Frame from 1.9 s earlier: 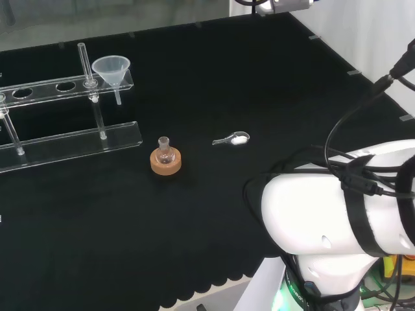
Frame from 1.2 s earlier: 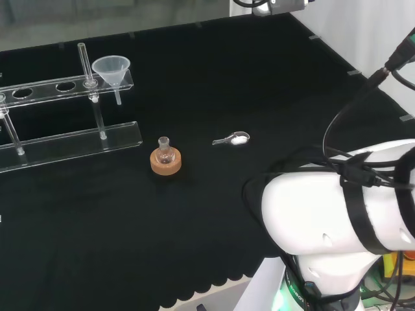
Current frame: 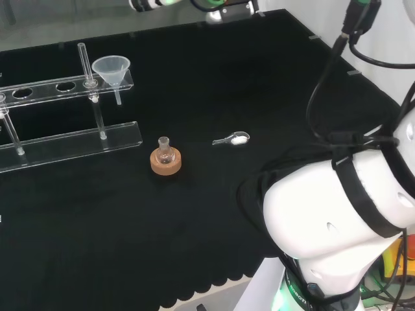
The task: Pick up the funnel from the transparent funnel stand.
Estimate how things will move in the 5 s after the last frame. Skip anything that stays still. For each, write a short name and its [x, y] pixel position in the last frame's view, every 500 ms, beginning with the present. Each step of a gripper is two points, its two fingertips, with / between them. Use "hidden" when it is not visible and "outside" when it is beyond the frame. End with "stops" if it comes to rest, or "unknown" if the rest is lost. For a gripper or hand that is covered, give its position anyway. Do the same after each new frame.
robot gripper: [133, 6]/[147, 0] [116, 6]/[130, 0] [94, 9]/[109, 0] [89, 11]/[103, 0] [83, 14]/[98, 0] [87, 18]/[101, 0] [79, 41]/[95, 5] [80, 51]/[95, 15] [82, 64]/[95, 27] [85, 76]/[96, 39] [86, 81]/[97, 44]

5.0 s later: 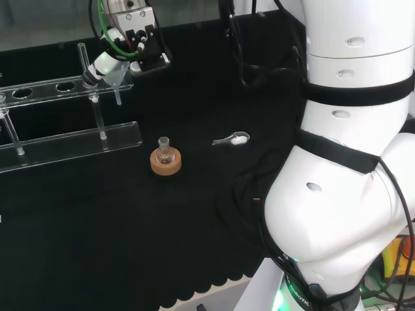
translucent plastic funnel: [112, 73] [112, 73] [112, 73] [112, 73] [112, 73] [112, 72] [112, 72] [112, 72] [112, 71] [110, 67] [110, 59]
robot gripper: [86, 81]/[97, 44] [87, 82]/[97, 46] [89, 85]/[98, 49] [90, 85]/[98, 49] [92, 84]/[99, 49] [95, 84]/[101, 49] [99, 82]/[105, 51] [100, 80]/[106, 53] [99, 79]/[105, 53] [97, 75]/[104, 49] [96, 68]/[104, 42]

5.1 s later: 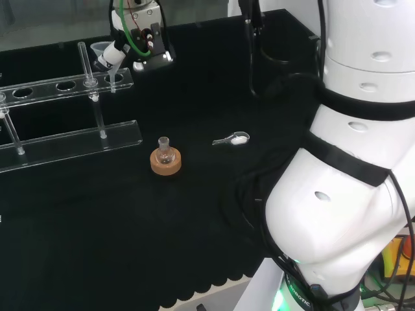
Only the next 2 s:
translucent plastic funnel: [110, 57] [108, 44] [107, 34] [105, 32] [104, 29]
robot gripper: [96, 67]/[104, 41] [96, 56]/[104, 31] [95, 47]/[103, 23] [94, 45]/[102, 21] [93, 43]/[101, 19]

